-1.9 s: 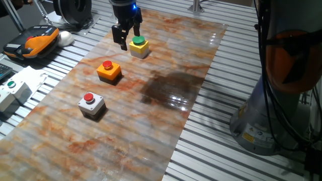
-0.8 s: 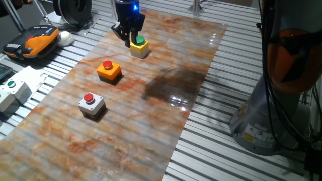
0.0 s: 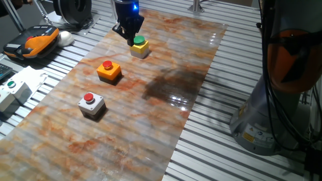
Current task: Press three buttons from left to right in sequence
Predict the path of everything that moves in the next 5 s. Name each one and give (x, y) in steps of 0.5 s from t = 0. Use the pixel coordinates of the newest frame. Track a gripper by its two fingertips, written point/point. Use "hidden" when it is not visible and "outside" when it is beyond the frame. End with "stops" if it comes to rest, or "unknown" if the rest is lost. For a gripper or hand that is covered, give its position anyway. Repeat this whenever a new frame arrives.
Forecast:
gripper: (131, 45)/(131, 45) (131, 45)/(131, 45) (131, 45)/(131, 45) (135, 44)/(135, 44) (141, 41)/(141, 41) (147, 37)/(147, 37) (152, 38)/(152, 38) (156, 38)/(156, 38) (160, 39)/(160, 39) (164, 41)/(164, 41) (165, 42)/(165, 42)

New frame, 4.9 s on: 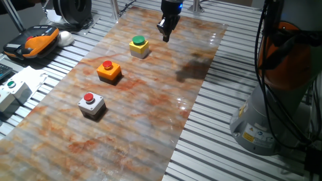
gripper: (165, 42)/(165, 42) (164, 42)/(164, 42) (157, 40)/(157, 40) (150, 39)/(150, 39) (148, 38)/(148, 38) stops

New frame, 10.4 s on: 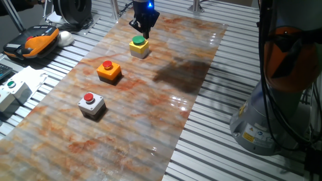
gripper: (146, 38)/(146, 38) (146, 38)/(146, 38) (146, 38)/(146, 38) (146, 37)/(146, 37) (145, 33)/(145, 33) (140, 28)/(140, 28) (138, 25)/(138, 25) stops

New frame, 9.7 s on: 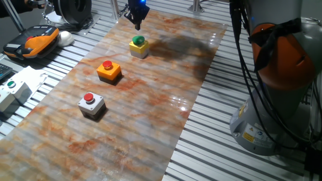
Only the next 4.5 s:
gripper: (137, 29)/(137, 29) (137, 31)/(137, 31) (138, 33)/(138, 33) (138, 33)/(138, 33) (138, 34)/(138, 34) (139, 36)/(139, 36) (139, 36)/(139, 36) (138, 38)/(138, 38) (138, 38)/(138, 38) (137, 32)/(137, 32)

